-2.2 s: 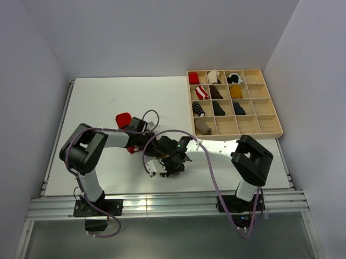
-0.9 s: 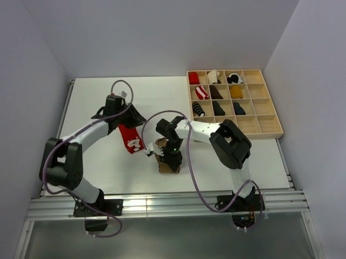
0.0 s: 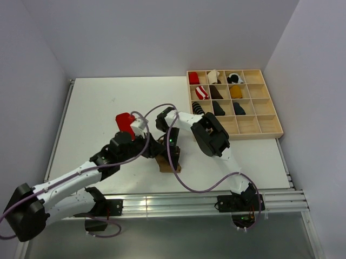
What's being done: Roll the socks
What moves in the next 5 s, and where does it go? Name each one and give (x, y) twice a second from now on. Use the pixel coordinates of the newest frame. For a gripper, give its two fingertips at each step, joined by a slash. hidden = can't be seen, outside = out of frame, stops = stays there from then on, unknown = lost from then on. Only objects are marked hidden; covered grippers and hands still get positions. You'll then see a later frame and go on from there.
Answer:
brown sock: (167, 158) (167, 158) (167, 158) (167, 158) (167, 160) (167, 161) (166, 162) (166, 163) (165, 165) (164, 167) (162, 168)
robot's left gripper: (160, 144)/(165, 146) (168, 160)/(174, 163) (165, 161)/(172, 164) (165, 164)/(172, 167) (169, 166)/(172, 167) (171, 167)/(173, 167) (168, 169)/(170, 168) (168, 169)/(169, 168) (167, 173)/(169, 171) (166, 175)/(167, 174) (165, 177)/(166, 175)
robot's right gripper: (175, 169)/(175, 169) (175, 169)/(175, 169) (175, 169)/(175, 169) (176, 170)/(176, 169) (177, 170)/(177, 169) (176, 165)/(178, 163) (178, 141)/(180, 138) (189, 153)/(190, 146) (184, 173)/(180, 162) (177, 180)/(172, 170) (172, 183)/(168, 174)

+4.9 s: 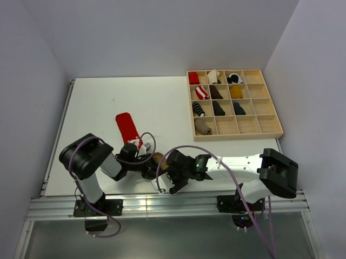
brown sock: (163, 168) (162, 167) hidden hidden (163, 161) (168, 158) (169, 157) stops
robot's left gripper: (165, 176)/(166, 175) (165, 176)/(166, 175) (158, 171)/(162, 168) (149, 159)/(152, 157) (156, 155)/(157, 154) (166, 148)/(168, 147) (160, 128)/(166, 125) (136, 98)/(143, 96) (164, 134)/(170, 136) (163, 157)/(170, 160) (163, 161)/(171, 164)
robot's right gripper: (174, 184)/(168, 175) (170, 179)/(168, 175) (167, 177)/(165, 173) (166, 176)/(164, 172) (169, 172)/(168, 169) (174, 169)/(172, 165) (174, 168)/(173, 165) (174, 168)/(173, 165) (175, 169)/(175, 167) stops

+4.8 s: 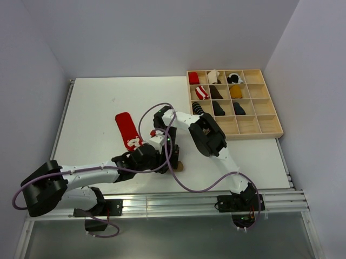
robot's left gripper: (164, 161)/(171, 164) (163, 162)/(171, 165) (167, 163)/(170, 164) (168, 164)/(170, 164) (164, 163)/(166, 163) (165, 162)/(166, 161) (164, 162)/(166, 161) (164, 162)/(165, 161) stops
robot's right gripper: (175, 169)/(176, 167) (175, 169)/(176, 167) (176, 169)/(177, 168) (176, 164)/(178, 161) (178, 149)/(180, 143) (184, 161)/(184, 150) (178, 166)/(176, 155) (176, 166)/(174, 155) (173, 166)/(171, 155) (174, 170)/(171, 159) (170, 163)/(167, 154)

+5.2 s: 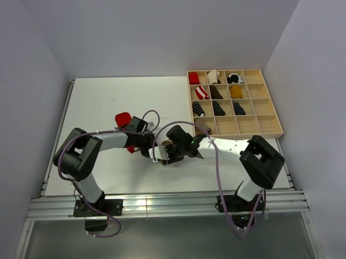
brown sock: (169, 153) (169, 152) (169, 151) (169, 150) (170, 149) (171, 149) (172, 149) stops
robot's left gripper: (161, 157)/(162, 157) (162, 154)/(162, 153) (159, 151)/(162, 150) (151, 139)/(155, 138) (162, 143)/(168, 145) (165, 146)/(171, 148) (167, 147)/(171, 149) (169, 149)/(169, 149) stops
robot's right gripper: (170, 159)/(168, 153) (173, 159)/(172, 155) (173, 155)/(173, 153) (174, 153)/(174, 152) (173, 153)/(174, 151) (174, 153)/(175, 151) (175, 153)/(176, 152) (175, 152)/(177, 149) (178, 146)/(181, 141) (187, 144)/(189, 136) (186, 140)/(189, 130)

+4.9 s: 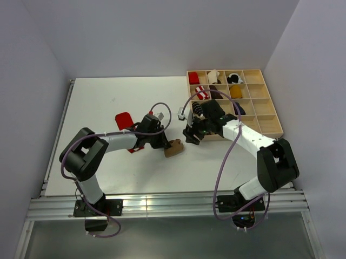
robot's left gripper: (170, 147)/(170, 147) (170, 147)/(170, 147) (171, 149)/(171, 149) (172, 151)/(172, 151) (170, 151)/(171, 151) (157, 147)/(161, 145) (152, 139)/(157, 139) (161, 147)/(167, 148) (166, 146)/(173, 148) (171, 146)/(174, 147) (173, 146)/(173, 146)
robot's right gripper: (186, 141)/(189, 131) (187, 146)/(189, 135) (182, 157)/(181, 145) (179, 156)/(177, 146) (178, 154)/(178, 150) (178, 153)/(178, 150) (178, 152)/(178, 149) (178, 151)/(178, 149) (178, 151)/(178, 149) (179, 151)/(180, 149) (179, 152)/(181, 148)

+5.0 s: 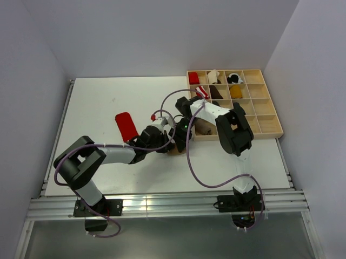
brown sock: (177, 149) (178, 148) (179, 148) (180, 148) hidden hidden hidden hidden (176, 145) (176, 144) (180, 142)
robot's left gripper: (173, 146)/(173, 146) (174, 146)/(174, 146) (175, 146)/(175, 146) (176, 145)/(176, 145) (177, 145)/(177, 145) (178, 145)/(178, 145) (178, 145)/(178, 145) (175, 143)/(175, 143) (171, 142)/(173, 142) (161, 138)/(163, 137) (150, 126)/(152, 125)
robot's right gripper: (179, 152)/(181, 148) (182, 148)/(184, 142) (189, 144)/(192, 134) (189, 151)/(190, 140) (183, 156)/(183, 145) (183, 154)/(182, 143) (182, 152)/(181, 142) (179, 150)/(178, 141) (179, 149)/(177, 142) (173, 146)/(172, 140) (181, 145)/(181, 140)

